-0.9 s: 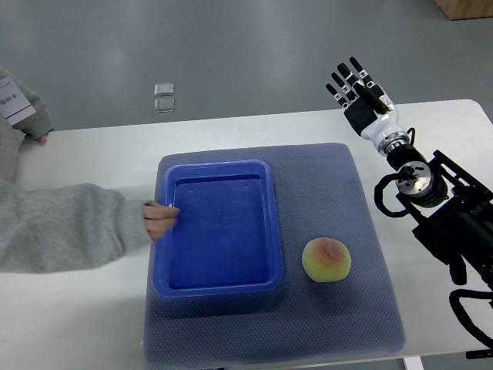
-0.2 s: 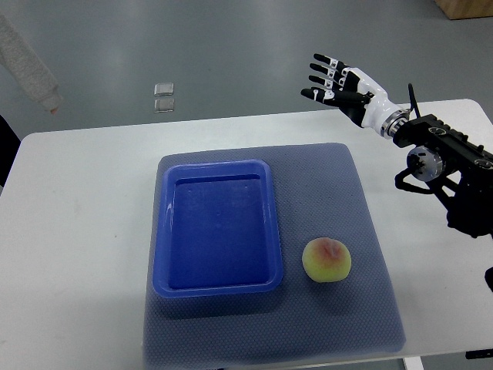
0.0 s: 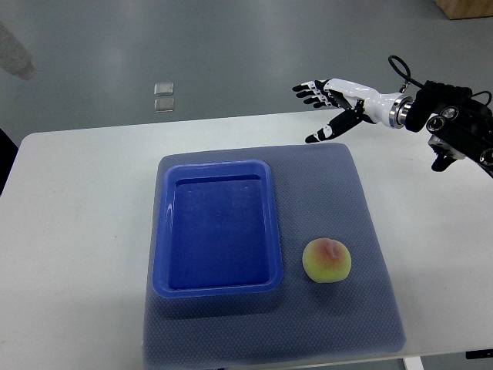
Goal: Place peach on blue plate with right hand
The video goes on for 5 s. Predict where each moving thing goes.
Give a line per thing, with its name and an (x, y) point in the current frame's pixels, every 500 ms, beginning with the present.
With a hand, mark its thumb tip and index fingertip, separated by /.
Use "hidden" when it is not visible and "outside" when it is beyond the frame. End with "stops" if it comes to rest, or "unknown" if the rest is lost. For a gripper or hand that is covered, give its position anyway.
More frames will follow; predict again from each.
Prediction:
yellow-red peach: (327, 260) (327, 260) (327, 260) (327, 260) (327, 260) (327, 262) (327, 264) (297, 231) (261, 189) (223, 156) (231, 179)
five-fingered robot hand: (307, 140)/(293, 89) (340, 166)/(288, 130) (336, 185)/(271, 147) (328, 225)/(272, 187) (325, 254)/(277, 217) (330, 267)/(289, 232) (334, 280)/(301, 248) (305, 250)/(274, 218) (269, 208)/(237, 177) (229, 176)/(198, 146) (232, 194)/(200, 161)

